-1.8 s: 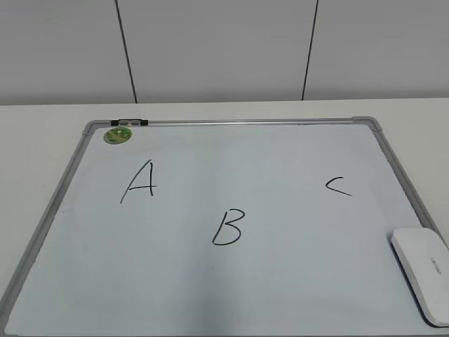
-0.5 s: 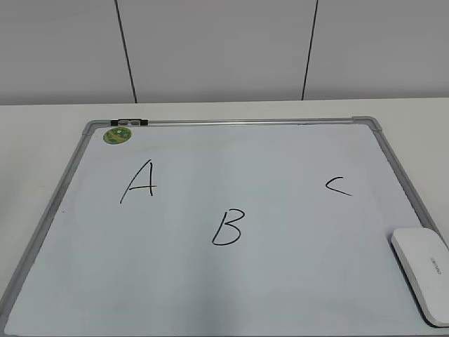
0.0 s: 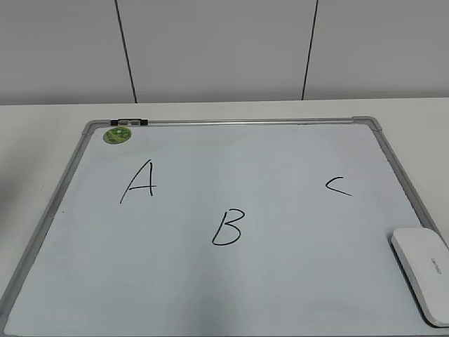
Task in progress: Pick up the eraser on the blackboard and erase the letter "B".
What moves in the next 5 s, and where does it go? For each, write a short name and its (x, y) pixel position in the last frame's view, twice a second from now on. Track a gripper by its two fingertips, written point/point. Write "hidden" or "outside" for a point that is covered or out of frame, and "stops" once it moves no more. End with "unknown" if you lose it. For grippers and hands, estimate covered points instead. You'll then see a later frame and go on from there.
robot's left gripper: outside (14, 129)/(33, 129) (49, 127)/(65, 127) (74, 164)/(88, 166) (93, 166)/(106, 167) (88, 169)/(102, 170) (85, 168)/(98, 170) (88, 171)/(101, 172) (90, 172)/(103, 173) (97, 173)/(98, 173) (96, 173)/(97, 173)

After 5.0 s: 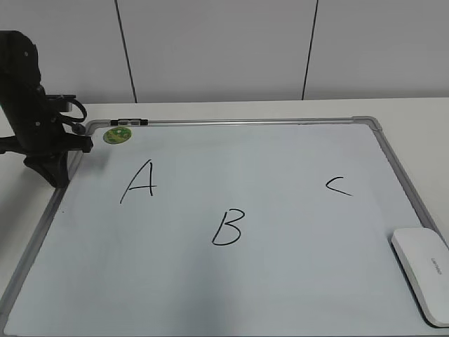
white eraser: (428, 276) (428, 276) (428, 276) (428, 276) (428, 276) (428, 276) (414, 265) (380, 236) (342, 209) (282, 199) (272, 208)
robot's right gripper: outside outside (444, 279)/outside (419, 263)/outside (403, 267)/outside (398, 276)/(446, 275) (404, 277)/(444, 275) (388, 250)/(427, 247) (317, 213)/(351, 205) (258, 199)/(288, 188) (249, 213)/(278, 201)

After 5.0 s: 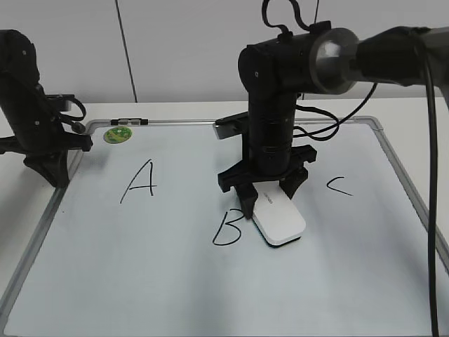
white eraser: (272, 209) (255, 221) (238, 232) (221, 244) (235, 232) (262, 212) (250, 222) (221, 244) (263, 211) (297, 168) (376, 185)
robot's right gripper: (248, 213)/(278, 201) (245, 218)/(275, 207) (217, 228)/(247, 214) (190, 248)/(221, 232) (207, 235)/(238, 220) (245, 209)/(274, 197) (223, 223)/(252, 208) (190, 247)/(221, 228) (240, 212)/(268, 198) (262, 173)/(292, 161) (357, 184)/(395, 177)

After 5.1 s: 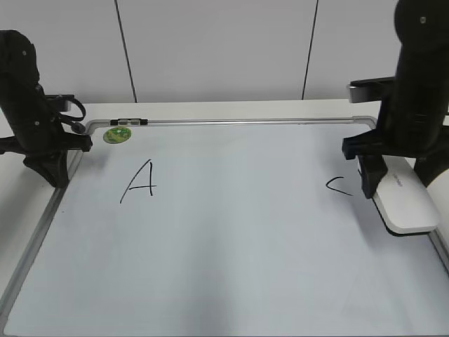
white eraser: (398, 192) (420, 196) (419, 189) (412, 204) (410, 204) (404, 211) stops
robot's left gripper: (98, 173)/(99, 173) (98, 173)/(99, 173) (98, 173)/(99, 173) (98, 173)/(99, 173) (98, 173)/(99, 173) (98, 173)/(99, 173) (97, 173)/(99, 173) (72, 152)/(97, 154) (58, 114)/(87, 117) (26, 86)/(57, 89) outside
robot's right gripper: (371, 194)/(410, 189) (391, 196)/(429, 196) (392, 188)/(428, 186) (389, 206)/(423, 202) (387, 205)/(422, 202) (380, 213)/(416, 210) (380, 197)/(422, 195) (382, 190)/(422, 188) (392, 158)/(434, 156) (421, 133)/outside outside

